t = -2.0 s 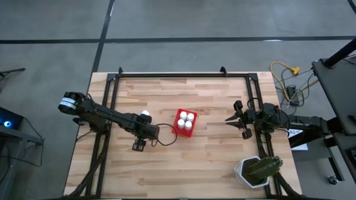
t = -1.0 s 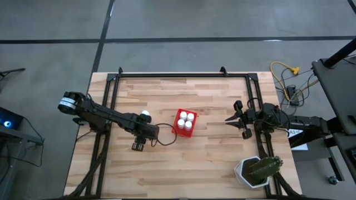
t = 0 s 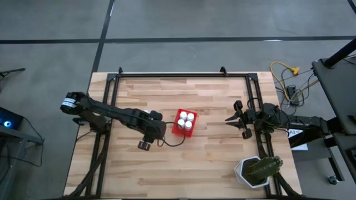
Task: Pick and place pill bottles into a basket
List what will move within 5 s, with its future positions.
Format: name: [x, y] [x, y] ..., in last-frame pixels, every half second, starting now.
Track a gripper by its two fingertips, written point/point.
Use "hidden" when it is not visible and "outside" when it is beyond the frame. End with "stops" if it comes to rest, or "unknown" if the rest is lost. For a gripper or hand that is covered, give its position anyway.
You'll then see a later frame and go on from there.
red basket: [184, 123] [184, 123] [184, 123] [184, 123] [184, 123] [183, 123] [182, 123] [180, 124] [179, 125] stops
robot's left gripper: [159, 133]/[157, 138] [170, 131]/[168, 135] [180, 128]/[178, 133] [183, 127]/[180, 132] [183, 127]/[181, 132] [182, 128]/[179, 132] [179, 128]/[177, 132] [175, 128]/[173, 133] [175, 129]/[172, 134] [175, 129]/[172, 134] [174, 126]/[171, 132]

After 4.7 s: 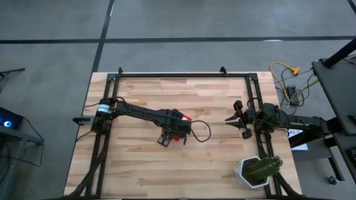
white pill bottle: hidden hidden hidden hidden hidden [146, 115] [146, 115] [146, 115] [146, 115] [149, 116] [156, 120]
robot's left gripper: [174, 128]/[171, 134] [173, 124]/[170, 130] [163, 122]/[160, 127] [160, 116]/[157, 123] [158, 112]/[154, 121] [153, 111]/[150, 120] [152, 112]/[149, 121] [151, 111]/[148, 120] [150, 111]/[148, 117] [150, 112]/[149, 117] [158, 116]/[156, 122]

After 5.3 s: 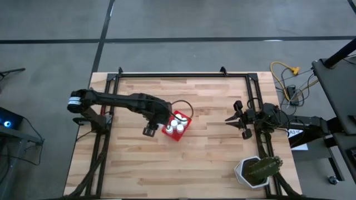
white pill bottle: [160, 123] hidden hidden hidden hidden hidden hidden hidden [175, 134] stops
robot's left gripper: [161, 120]/[159, 125] [173, 127]/[170, 132] [178, 130]/[175, 135] [179, 130]/[176, 136] [180, 132]/[177, 137] [179, 133]/[175, 139] [180, 132]/[175, 140] [182, 128]/[177, 137] [168, 112]/[166, 123] [144, 104]/[144, 116] [125, 104]/[125, 116]

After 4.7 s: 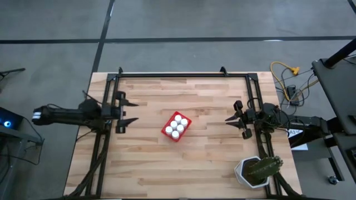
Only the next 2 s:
robot's left gripper: [136, 104]/[136, 115] [123, 105]/[124, 116] [131, 109]/[131, 119] [136, 117]/[136, 118] [139, 115]/[139, 115]

